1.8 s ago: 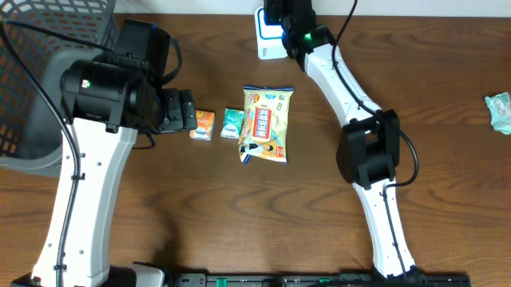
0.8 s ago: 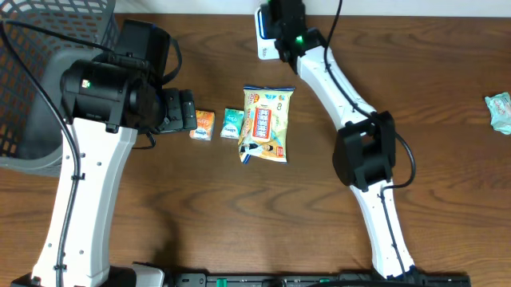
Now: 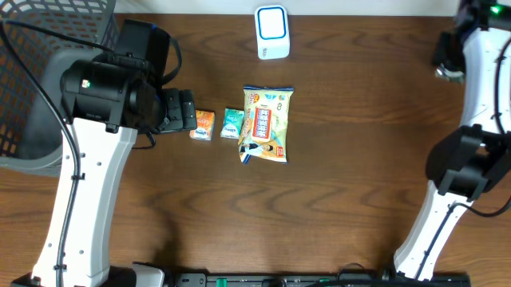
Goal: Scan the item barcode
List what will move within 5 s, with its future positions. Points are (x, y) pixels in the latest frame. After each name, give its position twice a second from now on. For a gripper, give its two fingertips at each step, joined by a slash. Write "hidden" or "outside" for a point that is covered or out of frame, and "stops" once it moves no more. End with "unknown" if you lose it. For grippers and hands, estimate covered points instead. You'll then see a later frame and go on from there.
small dark packet with round white label: (450, 72) (470, 111) (473, 116) (473, 116) hidden hidden (473, 116) stops
robot's right gripper: (445, 64)/(467, 70) (472, 95)/(502, 108) (450, 94)/(484, 116) (378, 75)/(412, 96) (321, 103)/(355, 119) (303, 118)/(340, 125) (301, 125)/(344, 123) (303, 104)/(334, 100) (272, 110)/(304, 111) (259, 131)/(288, 139) (261, 134)/(287, 143)

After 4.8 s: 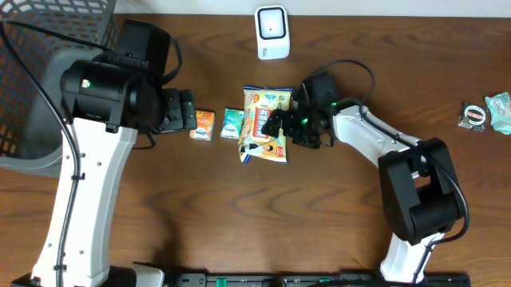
yellow snack bag: (265, 124) (259, 122) (265, 126) (267, 128) (267, 128) (267, 128) (270, 131) (278, 135) (296, 134) (299, 134) (303, 133)
teal tissue pack: (232, 124) (227, 120) (225, 120) stops
robot's right gripper: (263, 132)/(291, 142) (252, 139)/(271, 145) (280, 142)/(280, 142) (305, 121)/(319, 125) (272, 116)/(302, 121) (262, 113)/(289, 117) (263, 133)/(263, 133) (310, 128)/(310, 128) (294, 117)/(330, 116) (272, 145)/(306, 134) (283, 144)/(304, 137)

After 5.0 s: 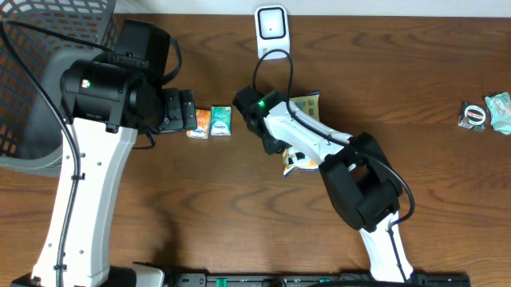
yellow snack bag: (303, 133) (304, 131) (291, 116) (296, 129) (331, 136) (332, 136) (335, 140) stops
robot's right gripper: (283, 144)/(304, 137) (297, 139)/(298, 139) (285, 116)/(286, 116) (292, 135)/(294, 136) (346, 124)/(365, 133) (348, 128)/(348, 128) (353, 151)/(353, 151) (342, 135)/(344, 135) (334, 147)/(340, 147) (332, 119)/(338, 120) (327, 145)/(341, 146)

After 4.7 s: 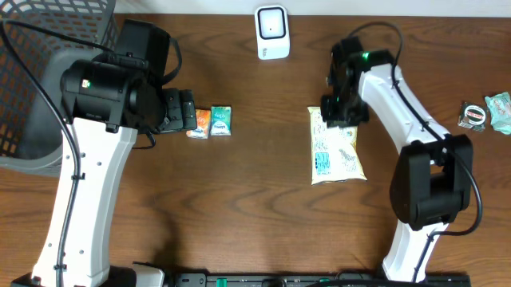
yellow snack bag: (335, 143) (336, 144) (336, 144) (334, 144) (326, 141) (339, 130) (339, 130) (339, 130) (355, 121) (333, 128) (311, 134)
robot's right gripper: (329, 129)/(338, 129) (325, 143)/(352, 144) (354, 122)/(390, 130) (328, 144)/(353, 153) (332, 151)/(332, 151) (367, 118)/(367, 118) (317, 121)/(353, 117) (317, 140)/(352, 129) (348, 134)/(351, 133) (324, 130)/(324, 130) (312, 124)/(312, 124)

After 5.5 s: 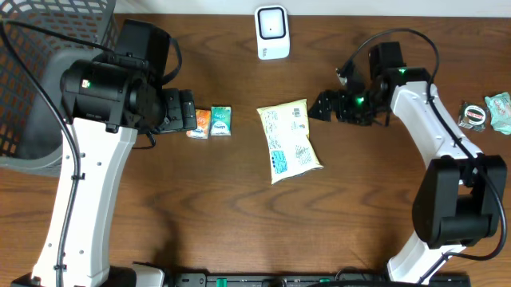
yellow snack bag: (288, 140) (282, 140) (277, 140) (286, 130) (320, 133) (354, 136) (368, 137) (368, 137) (378, 134) (369, 127) (332, 125)
robot's right gripper: (308, 113)/(337, 118) (288, 127)/(316, 131) (276, 138)/(285, 140) (295, 126)/(295, 126) (354, 115)/(354, 115) (372, 114)/(372, 114) (336, 135)/(359, 133) (336, 138)/(372, 129) (362, 134)/(387, 127) (374, 132)/(374, 132) (293, 121)/(293, 121)

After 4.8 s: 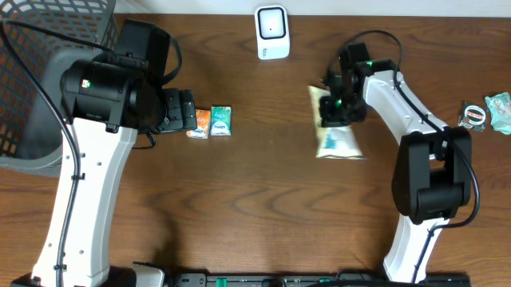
yellow snack bag: (335, 123) (327, 129) (328, 133) (337, 133) (334, 138) (325, 149) (325, 149) (320, 142) (302, 105) (284, 68) (273, 39)
robot's right gripper: (320, 125)/(320, 125) (292, 131)/(292, 131) (353, 110)/(356, 114) (343, 119)/(351, 119) (322, 142)/(334, 142) (317, 118)/(355, 118) (316, 133)/(349, 135) (316, 139)/(316, 139) (305, 99)/(305, 99) (283, 24)/(283, 24) (272, 29)/(272, 29)

